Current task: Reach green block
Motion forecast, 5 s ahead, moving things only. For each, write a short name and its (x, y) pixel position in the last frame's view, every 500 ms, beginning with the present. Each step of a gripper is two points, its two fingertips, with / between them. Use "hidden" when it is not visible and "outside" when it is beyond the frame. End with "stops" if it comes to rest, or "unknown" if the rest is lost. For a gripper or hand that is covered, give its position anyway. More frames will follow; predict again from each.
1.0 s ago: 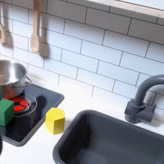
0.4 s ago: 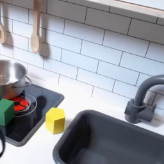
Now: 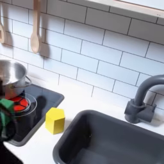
gripper: outside outside/(7, 157) outside/(5, 137) outside/(7, 121) outside/(7, 111) outside outside outside outside/(5, 103) outside/(14, 106) outside/(14, 107)

